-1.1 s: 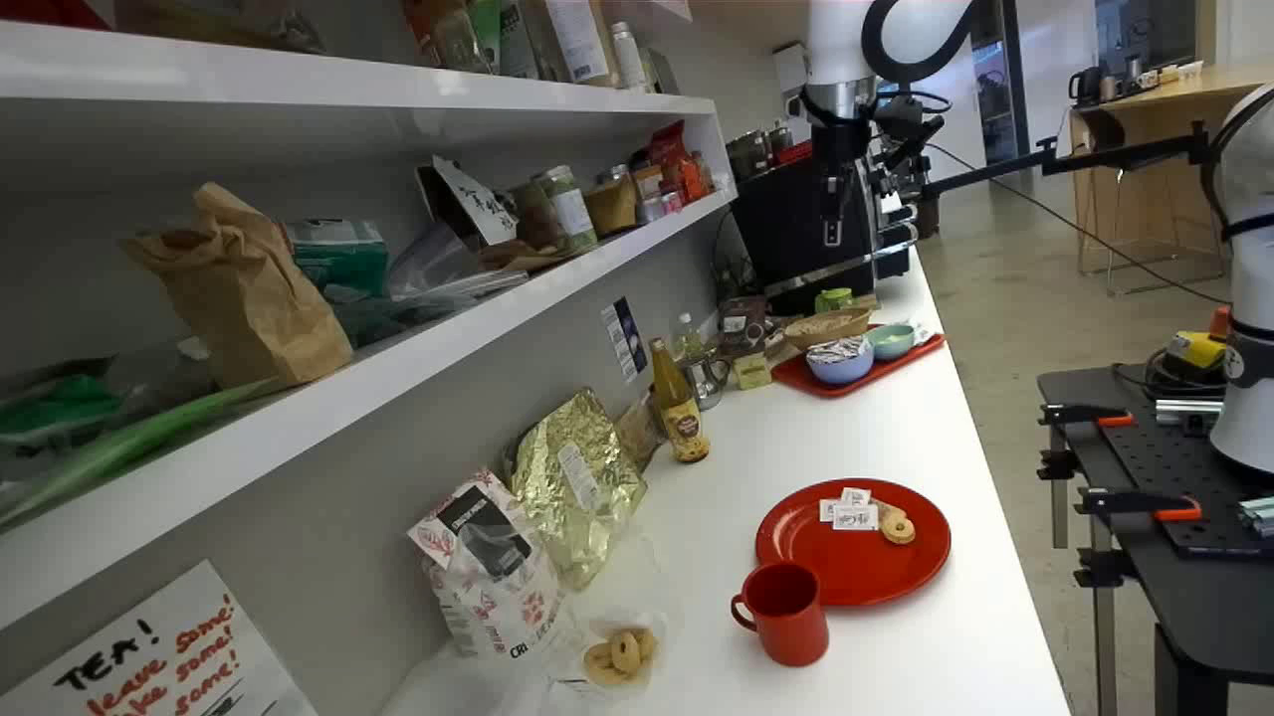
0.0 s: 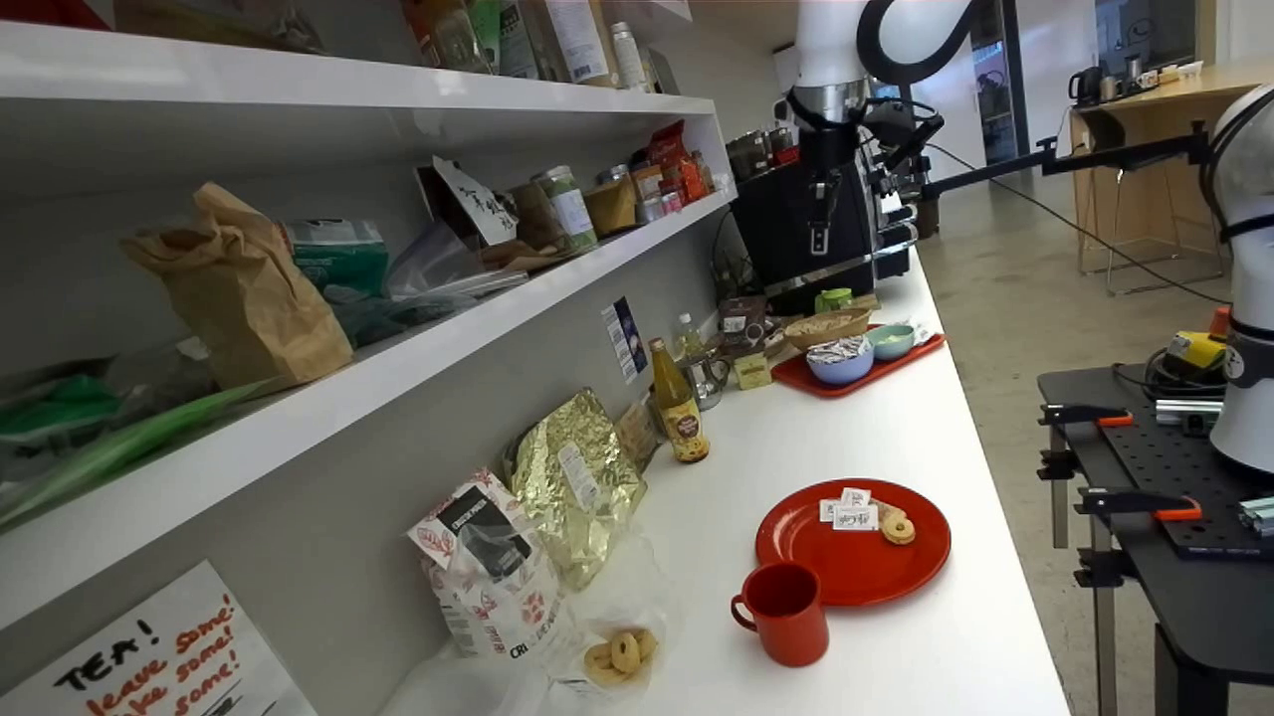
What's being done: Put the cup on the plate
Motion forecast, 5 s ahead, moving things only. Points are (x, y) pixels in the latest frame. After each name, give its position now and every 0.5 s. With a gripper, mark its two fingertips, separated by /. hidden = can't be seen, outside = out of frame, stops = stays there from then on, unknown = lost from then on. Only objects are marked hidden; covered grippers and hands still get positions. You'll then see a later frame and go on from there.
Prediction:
gripper: (823, 231)/(818, 252) (771, 271)/(772, 293) (760, 346)/(777, 377) (790, 456)/(809, 510) (773, 487)/(774, 546) (768, 481)/(757, 533) (796, 505)/(790, 561) (809, 513)/(806, 570) (813, 523)/(811, 583) (797, 523)/(792, 582) (800, 535)/(795, 591)

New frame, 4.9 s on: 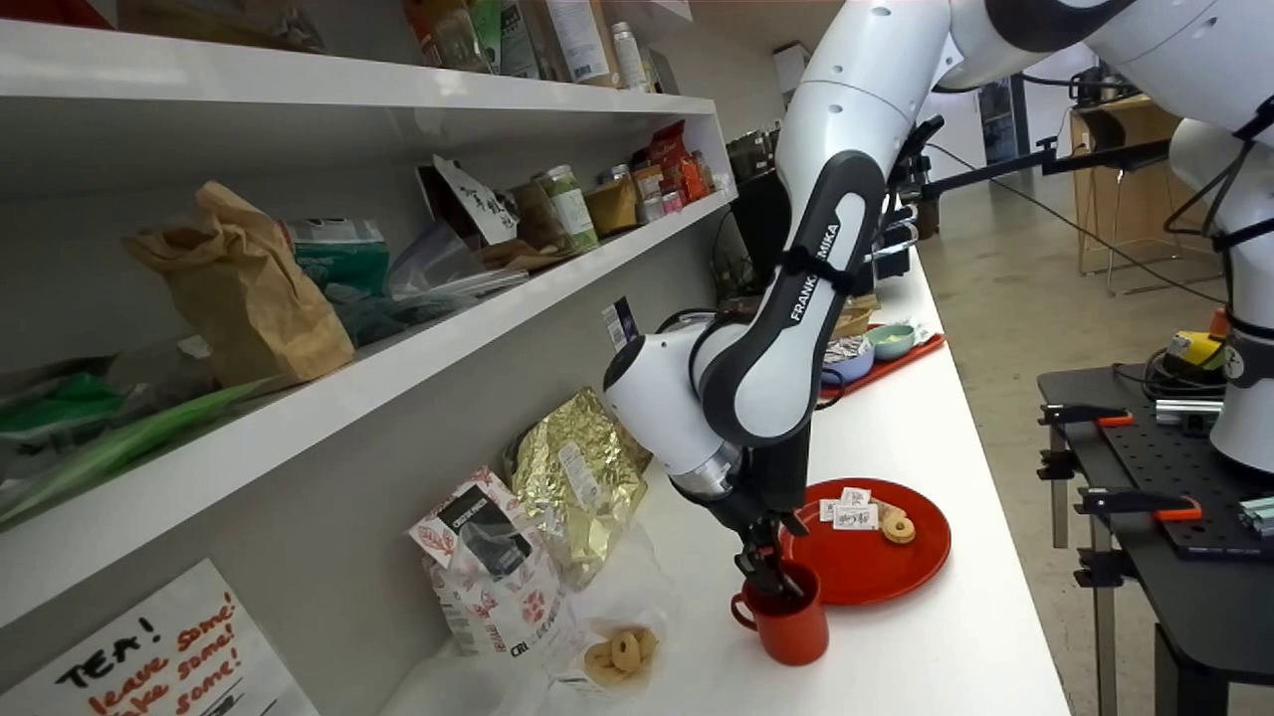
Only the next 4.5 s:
red mug: (782, 613) (785, 608) (784, 599) (780, 585) (778, 569) (785, 554) (794, 505) (812, 512) (830, 518) (844, 523)
gripper: (800, 533)/(795, 592) (799, 551)/(796, 579) (791, 556)/(790, 562) (785, 542)/(783, 548) (784, 529)/(783, 535) (791, 516)/(789, 521) (802, 470)/(800, 474) (844, 481)/(843, 485) stops

